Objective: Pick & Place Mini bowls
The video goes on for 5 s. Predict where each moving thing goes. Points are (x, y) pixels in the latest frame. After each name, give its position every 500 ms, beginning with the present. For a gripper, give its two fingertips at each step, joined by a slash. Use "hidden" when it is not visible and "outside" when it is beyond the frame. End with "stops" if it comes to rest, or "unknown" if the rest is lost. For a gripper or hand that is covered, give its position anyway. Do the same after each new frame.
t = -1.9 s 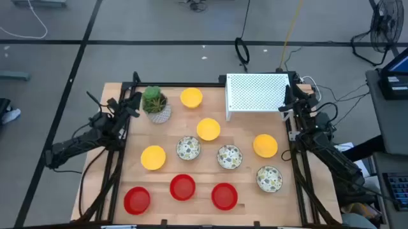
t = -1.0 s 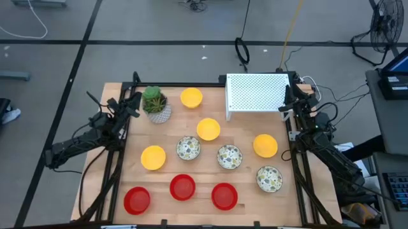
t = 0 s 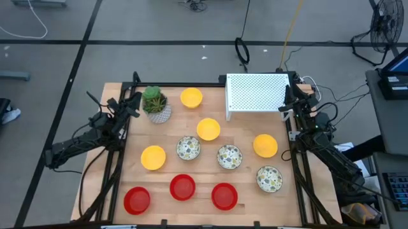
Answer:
robot's left gripper: (140, 92)/(142, 93) (140, 92)/(142, 93) (140, 92)/(142, 93) (140, 92)/(142, 93) (140, 92)/(142, 93) (140, 92)/(142, 93) (140, 92)/(142, 93) (139, 92)/(141, 93) (145, 96)/(147, 98) (154, 114)/(153, 118) (157, 113)/(157, 117)

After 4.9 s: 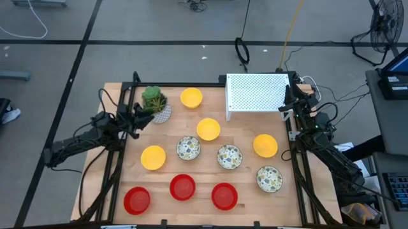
yellow mini bowl: (191, 97) (191, 97) (191, 97) (191, 97) (191, 97) (188, 97) (198, 107) (208, 118) (212, 128) (213, 138) (214, 144)
robot's left gripper: (155, 112)/(155, 117) (168, 113)/(168, 118) (188, 109)/(190, 115) (194, 104)/(197, 111) (189, 102)/(191, 108) (192, 106)/(193, 109) (198, 105)/(198, 105) (209, 128)/(209, 128) (210, 142)/(210, 142) (209, 151)/(209, 152) (210, 156)/(209, 157)
robot's right gripper: (286, 86)/(290, 84) (286, 86)/(290, 84) (286, 86)/(290, 84) (286, 86)/(290, 84) (286, 86)/(290, 84) (285, 86)/(290, 84) (285, 86)/(290, 84) (286, 86)/(290, 84) (277, 92)/(278, 90) (264, 117)/(262, 113) (263, 118)/(262, 114)

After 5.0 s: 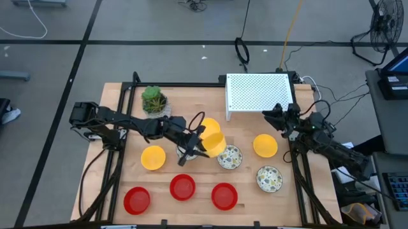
yellow mini bowl: (214, 144) (213, 149) (205, 163) (203, 168) (201, 172) (207, 170) (208, 171) (210, 167) (214, 159) (218, 150) (217, 146)
robot's left gripper: (210, 156)/(209, 157) (207, 161)/(206, 162) (194, 172)/(194, 172) (191, 175)/(190, 175) (190, 180)/(189, 180) (195, 176)/(195, 176) (198, 174)/(196, 175) (203, 172)/(196, 177) (217, 152)/(210, 163) (219, 140)/(214, 151) (220, 136)/(215, 151)
robot's right gripper: (263, 118)/(262, 114) (257, 119)/(254, 114) (243, 144)/(239, 138) (228, 154)/(223, 147) (218, 167)/(213, 160) (222, 177)/(217, 172) (221, 176)/(221, 176) (221, 174)/(221, 174) (226, 167)/(226, 167) (228, 154)/(228, 154) (224, 154)/(224, 154)

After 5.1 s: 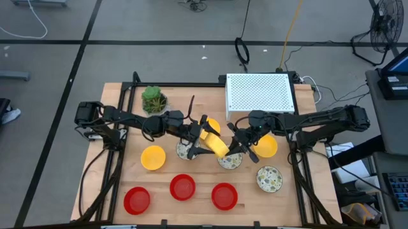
yellow mini bowl: (217, 145) (216, 141) (224, 134) (235, 117) (245, 99) hidden (282, 85) stops
robot's left gripper: (221, 135)/(216, 151) (221, 131)/(217, 149) (218, 142)/(209, 158) (219, 137)/(213, 153) (219, 132)/(217, 149) (218, 127)/(218, 144) (218, 123)/(219, 140) (218, 123)/(218, 140) (214, 115)/(219, 131) (212, 118)/(216, 134) (209, 121)/(212, 137)
robot's right gripper: (224, 154)/(224, 154) (224, 149)/(224, 149) (229, 150)/(229, 150) (235, 129)/(235, 129) (256, 97)/(256, 97) (273, 92)/(273, 92) (274, 89)/(275, 88) (271, 86)/(274, 85) (263, 89)/(266, 86) (237, 120)/(237, 117) (226, 124)/(226, 120)

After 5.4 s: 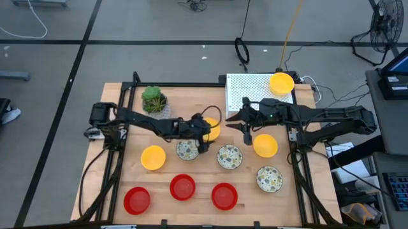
yellow mini bowl: (208, 129) (208, 129) (208, 128) (213, 130) (220, 141) (222, 150) (221, 153) (224, 152) (241, 131) (266, 99) (282, 79)
robot's left gripper: (211, 126)/(215, 141) (208, 131)/(211, 144) (209, 136)/(209, 139) (215, 139)/(215, 139) (217, 153)/(217, 153) (216, 160)/(216, 160) (218, 162)/(217, 164) (224, 150)/(220, 161) (225, 139)/(222, 155) (225, 137)/(223, 151) (222, 138)/(221, 151)
robot's right gripper: (226, 125)/(226, 121) (230, 128)/(230, 124) (230, 128)/(230, 125) (230, 128)/(230, 125) (232, 149)/(229, 143) (227, 164)/(223, 158) (226, 163)/(226, 163) (227, 163)/(227, 163) (238, 140)/(238, 140) (262, 97)/(262, 97) (273, 84)/(273, 84)

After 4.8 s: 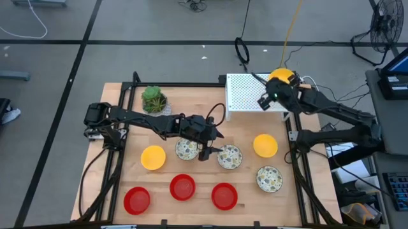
yellow mini bowl: (153, 158) (153, 158) (153, 158) (153, 158) (153, 158) (153, 158) (154, 158) (154, 158) (189, 156) (203, 159) (211, 160)
robot's left gripper: (224, 138)/(222, 150) (222, 139)/(220, 151) (222, 139)/(220, 150) (221, 139)/(220, 150) (178, 145)/(180, 152) (159, 164)/(162, 170) (157, 165)/(160, 172) (159, 168)/(160, 168) (186, 168)/(186, 168) (199, 169)/(199, 169) (202, 168)/(202, 168)
robot's right gripper: (270, 86)/(270, 86) (273, 82)/(273, 82) (271, 81)/(271, 81) (270, 81)/(274, 79) (259, 85)/(262, 82) (252, 87)/(254, 83) (252, 87)/(254, 83) (250, 89)/(252, 86) (232, 123)/(230, 119) (225, 151)/(220, 142) (227, 165)/(219, 159)

